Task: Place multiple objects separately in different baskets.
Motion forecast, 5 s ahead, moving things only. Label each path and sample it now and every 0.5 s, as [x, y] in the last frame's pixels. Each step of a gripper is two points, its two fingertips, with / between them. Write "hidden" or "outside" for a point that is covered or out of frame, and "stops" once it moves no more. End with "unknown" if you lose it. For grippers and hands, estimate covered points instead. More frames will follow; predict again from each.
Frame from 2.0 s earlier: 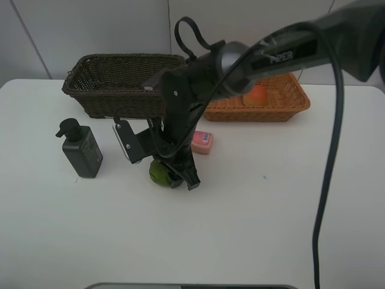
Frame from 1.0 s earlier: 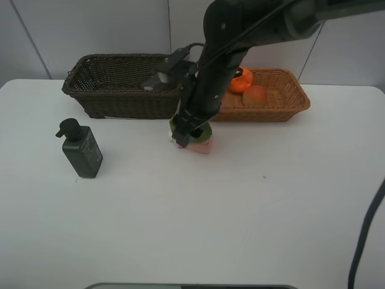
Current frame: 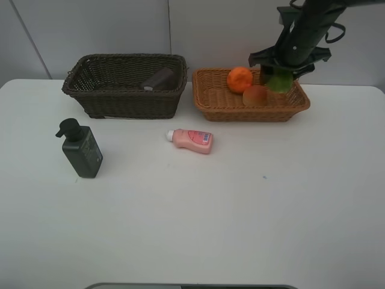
green fruit: [280, 81] [280, 86] [276, 95] [274, 100] stops
right gripper: [265, 83]/[293, 82] [266, 87]/[293, 87] [262, 89]/[292, 88] [267, 82]/[302, 81] [300, 61]/[347, 62] outside outside outside outside outside outside

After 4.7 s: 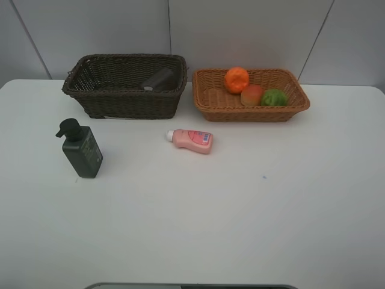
left gripper: outside outside outside [30, 103]/[0, 96] [136, 94]/[115, 81] [167, 134]/[166, 111] [176, 144]/[179, 121] [184, 145]/[188, 124] [186, 150]/[189, 128] [181, 154]/[185, 131] [180, 158]/[184, 134]

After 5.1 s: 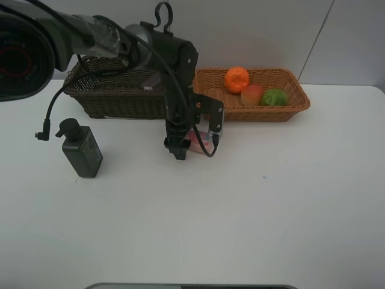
pink bottle with white cap: [191, 140] [191, 141] [191, 141] [193, 128] [177, 84] [139, 66] [121, 64] [118, 72] [119, 90] stops
left gripper: [180, 159]/[184, 135] [182, 155]/[183, 140] [182, 155]/[183, 140] [185, 142]/[186, 127] [168, 100]/[169, 87] [132, 82]/[135, 70] [117, 79]/[119, 68] [114, 81]/[113, 70] [118, 82]/[104, 69] [110, 80]/[76, 75] [92, 113]/[52, 113]

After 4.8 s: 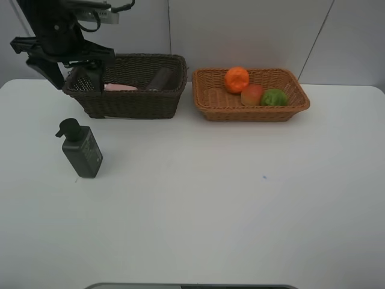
dark green pump bottle: [81, 149] [81, 149] [80, 148] [79, 148] [79, 148] [71, 119] [63, 56] [70, 49] [81, 67] [86, 73] [97, 84]
left gripper: [99, 92]/[60, 88] [85, 135]/[44, 139] [86, 140]/[55, 142] [87, 145]/[66, 146] [87, 146]/[68, 146] [81, 116]/[59, 116] [71, 52]/[49, 53] [78, 46]/[58, 48] [89, 63]/[70, 66] [94, 67]/[74, 70] [97, 55]/[50, 51]

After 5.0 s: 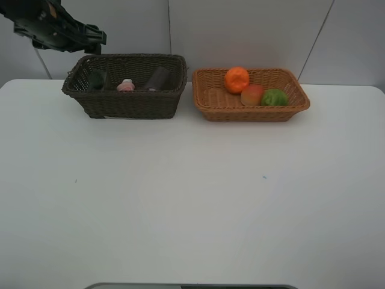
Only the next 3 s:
dark green pump bottle: [98, 85] [116, 86] stops
left gripper: [97, 54]/[47, 49] [48, 43]/[0, 40] outside outside outside outside outside

